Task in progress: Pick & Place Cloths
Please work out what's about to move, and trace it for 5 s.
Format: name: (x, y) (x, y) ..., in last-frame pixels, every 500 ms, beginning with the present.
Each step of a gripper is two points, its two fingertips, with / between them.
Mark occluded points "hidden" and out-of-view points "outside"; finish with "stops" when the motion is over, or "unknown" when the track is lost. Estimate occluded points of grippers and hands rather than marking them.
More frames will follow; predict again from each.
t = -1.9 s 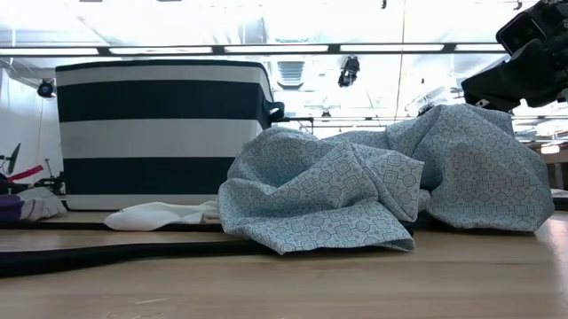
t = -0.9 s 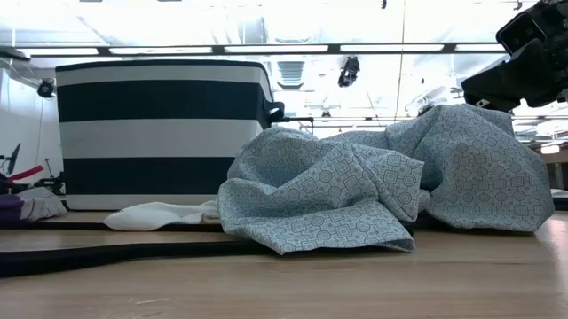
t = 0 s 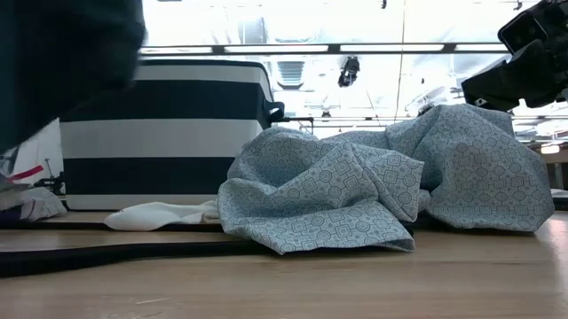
dark blue cloth: (49, 62) (102, 111) (233, 64) (297, 28) (312, 25) (297, 16) (314, 31) (391, 24) (505, 25) (555, 58) (557, 110)
robot's right gripper: (463, 87)/(463, 87) (459, 40)/(459, 40) (460, 20)/(459, 20) outside/(438, 15) outside outside outside outside outside outside outside

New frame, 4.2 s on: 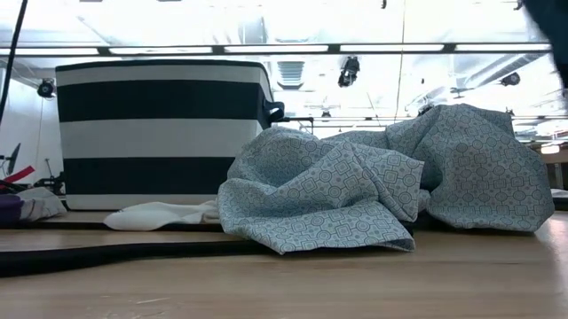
dark blue cloth: (555, 27) (556, 79) (557, 131) (559, 140) (559, 142) (559, 142) hidden hidden hidden (564, 121) (564, 121)

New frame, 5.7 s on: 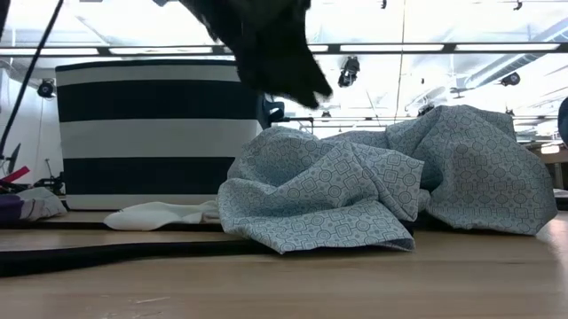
light blue patterned cloth: (384, 182) (384, 184) (383, 187) (383, 189) (367, 168) (317, 123) (258, 88) (215, 51) (204, 75) (198, 96) (195, 103)
robot's left gripper: (316, 95)/(330, 82) (335, 153)/(354, 157) (340, 198)/(350, 205) (350, 199)/(352, 200) (356, 123)/(357, 123) outside outside outside (189, 12)/(191, 15) (190, 81)/(190, 84) (216, 103)/(217, 103)
robot's right gripper: outside outside outside outside (457, 26)/(457, 26) (461, 53)/(461, 53) (461, 55)/(461, 55) (461, 58)/(461, 58) (461, 58)/(461, 58) (463, 67)/(463, 67) (462, 71)/(462, 71)

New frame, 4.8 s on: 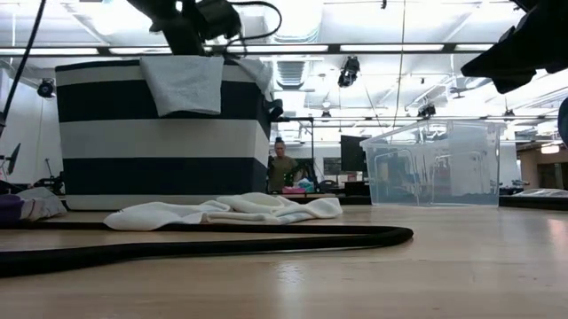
light blue patterned cloth: (195, 102) (194, 104) (193, 105) (192, 105) (191, 103) (191, 95) (193, 111) (193, 115) (193, 115) (193, 115) hidden
robot's left gripper: (214, 109)/(215, 111) (220, 78)/(224, 77) (223, 60)/(234, 50) (197, 51)/(201, 54) (195, 49)/(196, 51) (199, 12)/(199, 12) (195, 43)/(198, 44) (229, 35)/(239, 30) (237, 49)/(244, 49) (245, 47)/(245, 47) (221, 40)/(221, 40)

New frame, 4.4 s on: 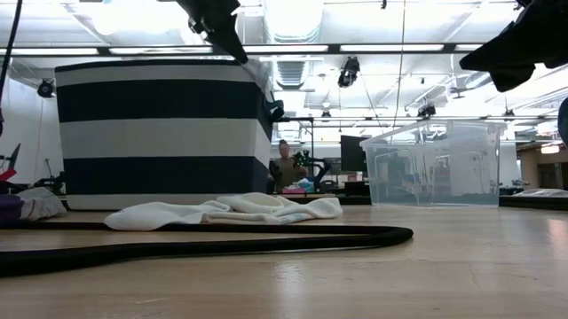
grey and purple sock: (27, 206) (27, 206) (27, 206) (27, 206) (27, 206) (27, 206) (27, 206) (27, 206) (29, 205) (93, 176) (249, 76)
robot's left gripper: (243, 50)/(244, 50) (235, 36)/(235, 36) (195, 56)/(196, 57) (183, 53)/(193, 59) (173, 30)/(182, 25) (110, 56)/(108, 43) (10, 138)/(6, 142) (7, 178)/outside outside (51, 161)/(51, 161) (226, 13)/(226, 13)
robot's right gripper: (461, 65)/(461, 65) (462, 73)/(462, 73) (460, 68)/(460, 68) (458, 57)/(458, 57) (457, 52)/(457, 52) (457, 52)/(457, 52) (457, 50)/(457, 51) (457, 48)/(456, 48) (456, 47)/(456, 47) (454, 32)/(454, 32) (443, 15)/(443, 15)

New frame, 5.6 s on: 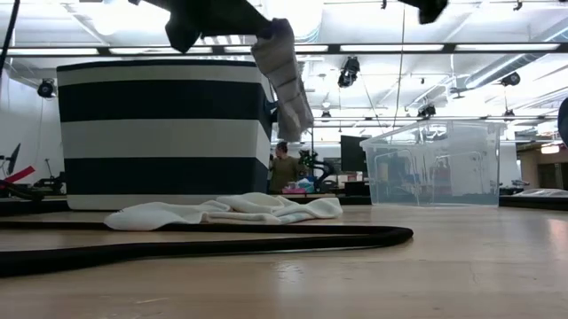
grey and purple sock: (284, 78) (287, 72) (293, 46) (297, 52) (311, 61) (346, 65) (383, 66) (403, 100) (414, 141) (424, 182) (428, 198)
robot's left gripper: (268, 14)/(269, 14) (272, 8)/(272, 7) outside outside outside outside outside outside (281, 13)/outside (230, 121)/(241, 118) (189, 175)/(200, 173)
robot's right gripper: outside (309, 13)/(317, 17) (298, 29)/(308, 29) (302, 35)/(306, 34) (319, 51)/(319, 51) (354, 51)/(354, 51) (393, 53)/(393, 53) (409, 99)/(410, 99) (402, 117)/(415, 114) (369, 94)/(379, 101) (364, 71)/(370, 81)

